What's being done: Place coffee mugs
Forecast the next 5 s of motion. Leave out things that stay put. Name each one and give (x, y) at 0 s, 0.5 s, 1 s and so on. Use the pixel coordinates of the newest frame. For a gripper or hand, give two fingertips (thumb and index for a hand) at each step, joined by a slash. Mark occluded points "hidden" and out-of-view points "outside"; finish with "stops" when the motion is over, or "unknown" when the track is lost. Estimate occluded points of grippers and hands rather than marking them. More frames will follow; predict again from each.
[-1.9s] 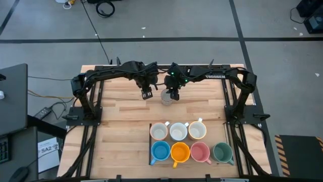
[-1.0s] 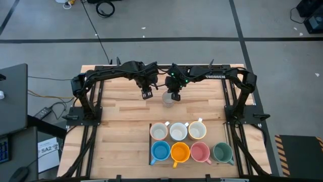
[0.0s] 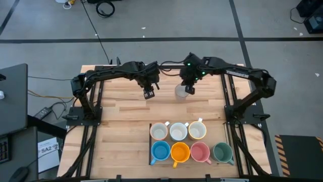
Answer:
white patterned mug: (182, 93) (200, 90) (207, 99) (213, 108) (216, 116) (216, 124) (216, 131) (217, 132) stops
robot's right gripper: (180, 86)/(180, 85) (199, 82)/(199, 82) (216, 90)/(216, 90) (218, 100)/(218, 100) (218, 108)/(218, 107) (216, 117)/(216, 117) (216, 122)/(216, 122) (216, 124)/(216, 123) stops

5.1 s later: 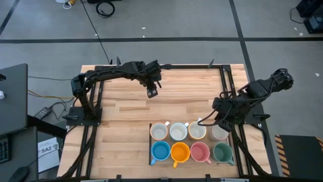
robot's left gripper: (154, 85)/(156, 89) (161, 83)/(162, 88) (142, 78)/(143, 83) (123, 88)/(125, 93) (117, 92)/(118, 96) (117, 91)/(118, 95) (125, 94)/(125, 98) stops
robot's right gripper: (215, 125)/(215, 121) (206, 111)/(206, 106) (210, 94)/(211, 90) (220, 88)/(220, 83) (223, 88)/(223, 84) (223, 89)/(223, 85) (223, 89)/(223, 85) (223, 90)/(223, 85) (216, 97)/(215, 92) (216, 95)/(216, 91) (209, 99)/(209, 94)

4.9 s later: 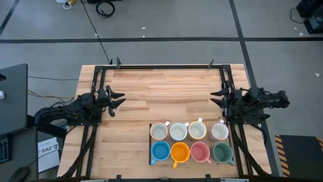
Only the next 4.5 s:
human hand: outside outside outside outside outside outside outside (27, 172)/(12, 164) (29, 176)/(21, 165) (28, 177)/(19, 166)
robot's right gripper: (210, 98)/(210, 94) (205, 99)/(206, 95) (202, 98)/(203, 94) (200, 101)/(201, 97) stops

